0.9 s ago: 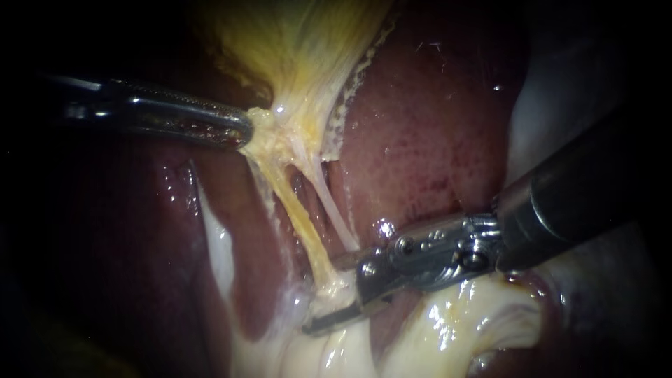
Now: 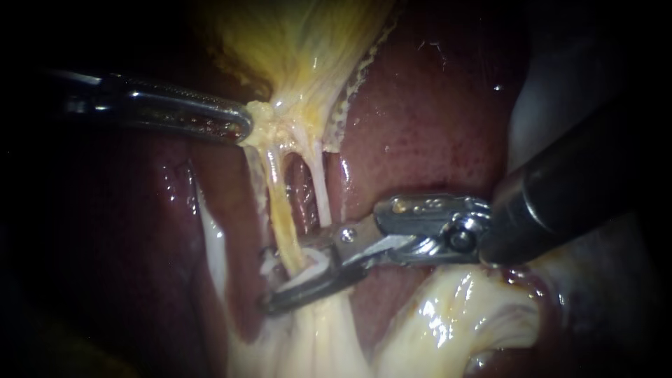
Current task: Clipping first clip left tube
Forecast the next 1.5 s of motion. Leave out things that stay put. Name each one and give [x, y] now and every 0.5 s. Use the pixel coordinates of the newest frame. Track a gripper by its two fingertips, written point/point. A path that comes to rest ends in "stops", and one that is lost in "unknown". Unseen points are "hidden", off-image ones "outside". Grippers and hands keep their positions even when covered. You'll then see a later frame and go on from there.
white surgical clip: [296, 271] [280, 276] [272, 293] [268, 293]
right gripper: [265, 255]/[264, 309] [250, 262]/[250, 313] [240, 279]/[242, 332] [233, 294]/[233, 315]

